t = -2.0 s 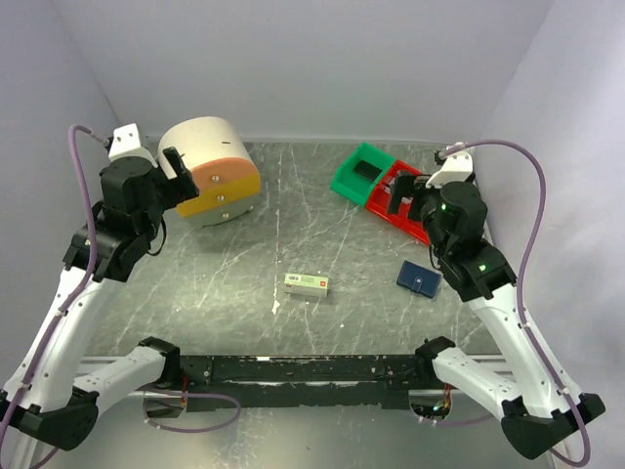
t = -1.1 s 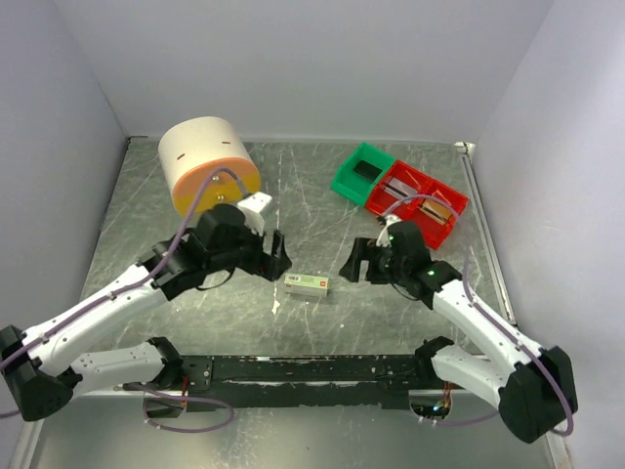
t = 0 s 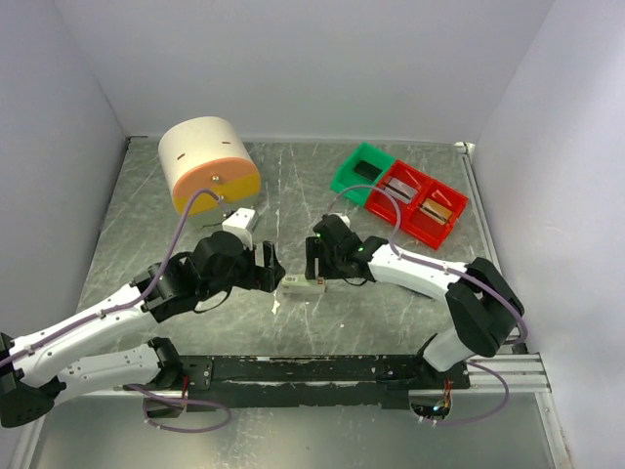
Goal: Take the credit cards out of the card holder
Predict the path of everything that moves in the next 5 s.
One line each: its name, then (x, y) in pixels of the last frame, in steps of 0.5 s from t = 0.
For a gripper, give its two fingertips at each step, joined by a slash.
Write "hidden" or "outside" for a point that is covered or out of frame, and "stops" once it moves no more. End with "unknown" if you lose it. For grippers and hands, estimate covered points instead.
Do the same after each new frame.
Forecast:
small white and green box: (303, 284) (283, 311) (262, 312) (237, 314) (212, 315) (196, 315) (187, 314) (187, 314) (187, 314) (187, 314) (183, 317)
rounded mini drawer cabinet: (209, 170) (209, 170) (209, 170) (209, 170) (209, 170) (209, 170) (209, 170) (206, 168) (198, 163) stops
robot's left gripper: (255, 264)/(285, 271) (256, 273)/(286, 278) (212, 280)/(243, 270) (190, 279)/(219, 266) (252, 294)/(282, 291) (206, 304)/(232, 286) (232, 253)/(257, 242) (215, 221)/(243, 212) (180, 222)/(207, 210) (240, 250)/(267, 243) (214, 323)/(241, 306)
robot's right gripper: (306, 275)/(330, 275) (286, 307)/(308, 300) (238, 317)/(258, 315) (225, 290)/(246, 290) (315, 248)/(341, 255) (316, 261)/(343, 266) (318, 259)/(346, 263) (327, 261)/(356, 266) (337, 259)/(367, 264) (352, 245)/(382, 251) (373, 221)/(402, 231)

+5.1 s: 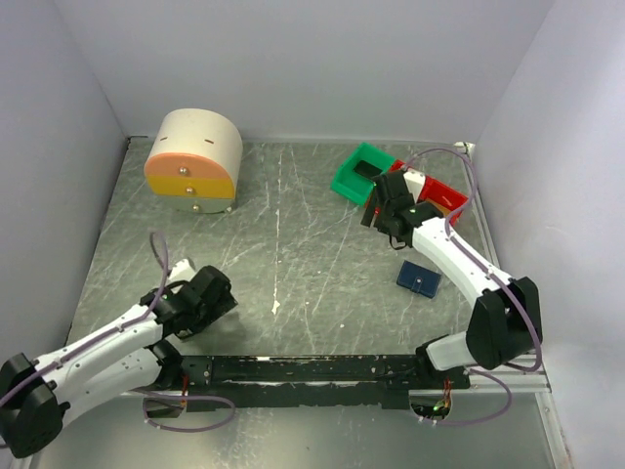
small white and green box: (183, 318) (162, 305) stops
joined green and red bins: (398, 194) (398, 194) (398, 194) (399, 193) (395, 196) (365, 210) (335, 223) (317, 219) stops
robot's left gripper: (206, 321)/(232, 302) (176, 302)/(199, 278) (181, 255)/(209, 242) (181, 251)/(211, 243) stops
robot's right gripper: (372, 220)/(401, 230) (376, 200)/(401, 209) (369, 186)/(389, 192) (370, 189)/(384, 193) (371, 198)/(379, 200) (341, 219)/(348, 220) (303, 242)/(311, 241) (291, 231)/(298, 232) (280, 229)/(300, 229) (380, 216)/(407, 231) (425, 269)/(448, 291)

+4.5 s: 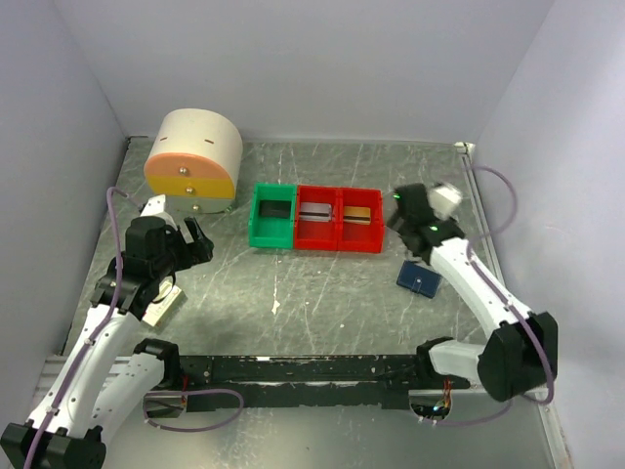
dark blue card holder: (419, 279) (412, 280) (386, 286) (345, 300) (335, 309) (332, 309) (320, 309) (310, 310) stops
robot's left gripper: (181, 251)/(211, 243) (184, 251)/(214, 244) (190, 252)/(220, 246) (196, 251)/(225, 247) (239, 270)/(261, 270) (279, 287)/(301, 294) (287, 292)/(311, 298) (277, 294)/(298, 296) (273, 304)/(291, 303) (280, 304)/(296, 302) (278, 306)/(295, 303)
robot's right gripper: (397, 222)/(423, 239) (424, 271)/(446, 292) (396, 275)/(412, 287) (342, 291)/(361, 291) (334, 281)/(358, 279) (349, 303)/(368, 312) (320, 298)/(334, 300) (305, 288)/(320, 286) (311, 299)/(325, 297) (307, 305)/(317, 303) (308, 306)/(319, 303)

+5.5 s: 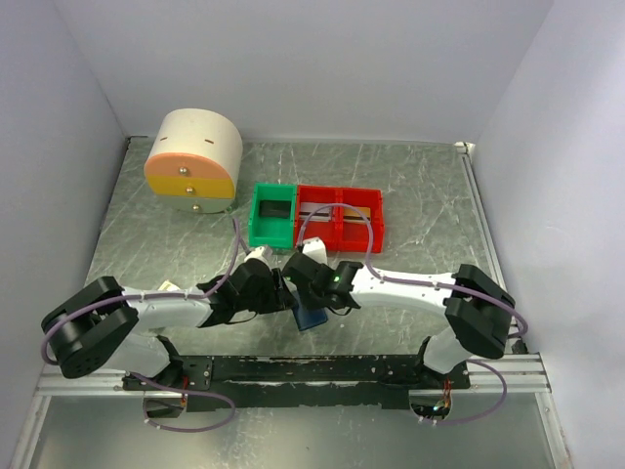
dark blue card holder: (309, 309) (309, 308) (310, 308) (310, 308) (310, 308) (310, 308) (306, 307) (288, 309) (282, 306) (293, 304) (296, 305)
robot's left gripper: (284, 304)/(297, 302) (290, 304)/(300, 301) (291, 303)/(299, 301) (293, 303)/(299, 301) (292, 303)/(298, 301) (292, 303)/(298, 301) (275, 296)/(292, 293) (246, 288)/(269, 282) (238, 295)/(263, 288) (266, 300)/(284, 299) (266, 293)/(288, 292)
robot's right gripper: (306, 302)/(318, 298) (305, 303)/(316, 300) (310, 301)/(314, 300) (317, 297)/(318, 297) (326, 299)/(330, 298) (328, 296)/(330, 296) (318, 289)/(319, 289) (294, 290)/(295, 289) (299, 280)/(300, 280) (333, 308)/(335, 309) (333, 306)/(334, 306)

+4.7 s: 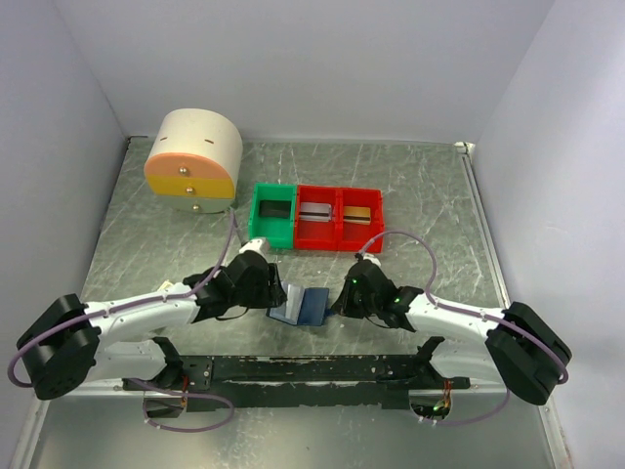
robot's left gripper: (270, 298)/(287, 298) (269, 290)/(290, 290) (274, 300)/(292, 300) (270, 301)/(288, 301) (272, 300)/(288, 300) (272, 302)/(287, 302) (282, 300)/(296, 300) (274, 301)/(289, 300) (258, 291)/(274, 290) (231, 290)/(248, 285) (226, 291)/(243, 285)
robot's right gripper: (333, 308)/(335, 308) (333, 304)/(334, 304) (333, 303)/(335, 304) (334, 304)/(335, 304) (333, 305)/(334, 305) (332, 304)/(334, 305) (332, 305)/(333, 305) (334, 300)/(342, 302) (307, 277)/(316, 277) (274, 305)/(287, 302) (273, 306)/(293, 301)

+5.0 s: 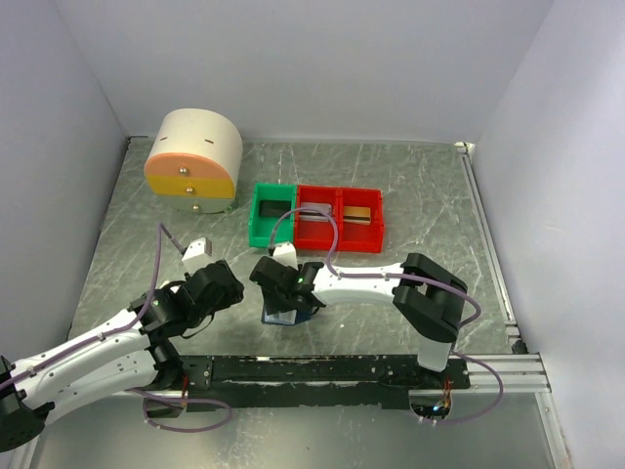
robot's left gripper: (226, 291)/(243, 285) (225, 292)/(242, 286) (226, 291)/(242, 285) (235, 293)/(252, 288) (235, 293)/(252, 288) (241, 293)/(258, 289) (255, 297)/(269, 295) (261, 303)/(269, 302) (267, 306)/(270, 306) stops

